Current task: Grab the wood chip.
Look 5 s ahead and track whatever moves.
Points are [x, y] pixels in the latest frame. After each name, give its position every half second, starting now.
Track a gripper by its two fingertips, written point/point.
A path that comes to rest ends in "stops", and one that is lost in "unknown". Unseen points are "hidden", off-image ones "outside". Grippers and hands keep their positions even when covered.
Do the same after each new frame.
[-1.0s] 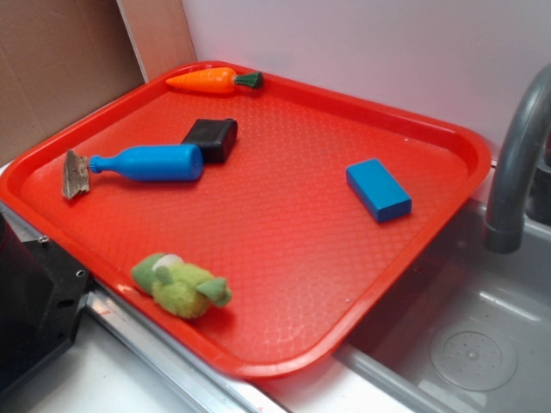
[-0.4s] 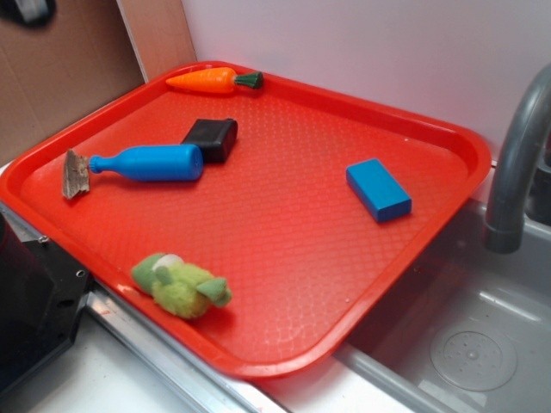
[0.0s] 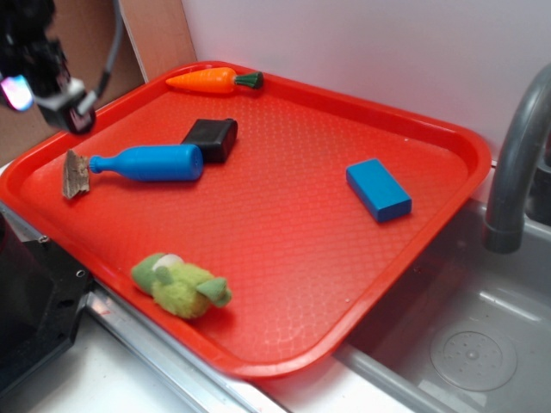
brown wood chip: [76, 175] [80, 175] [87, 163] [87, 163] [87, 163] [87, 163] [87, 163] [88, 163] [91, 160] stops
robot's right gripper: [25, 110]/[76, 128] [66, 176]/[101, 194] [44, 210]/[77, 234] [14, 160]/[66, 164] [61, 90]/[114, 93] [59, 109]/[112, 117] [54, 141]/[106, 147] [35, 196]/[84, 204] [53, 187]/[99, 196] [56, 186]/[102, 195] [67, 178]/[115, 186]

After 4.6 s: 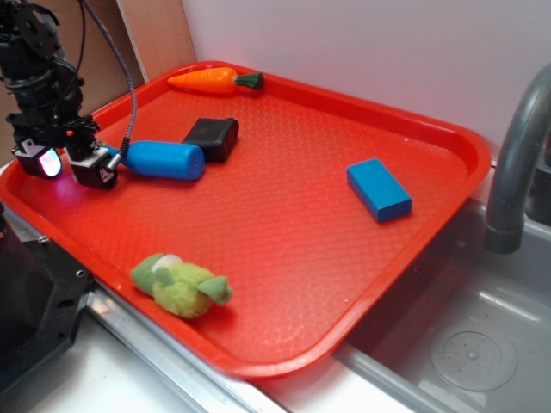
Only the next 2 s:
brown wood chip: [91, 160] [94, 160] [96, 159] [94, 129] [90, 77]
blue toy bottle: [156, 160] [154, 163] [153, 165] [133, 164] [100, 161]
robot's right gripper: [56, 186]/[101, 195] [73, 172]/[120, 182] [87, 166]/[128, 175] [81, 168]/[106, 175] [107, 75]/[129, 82]

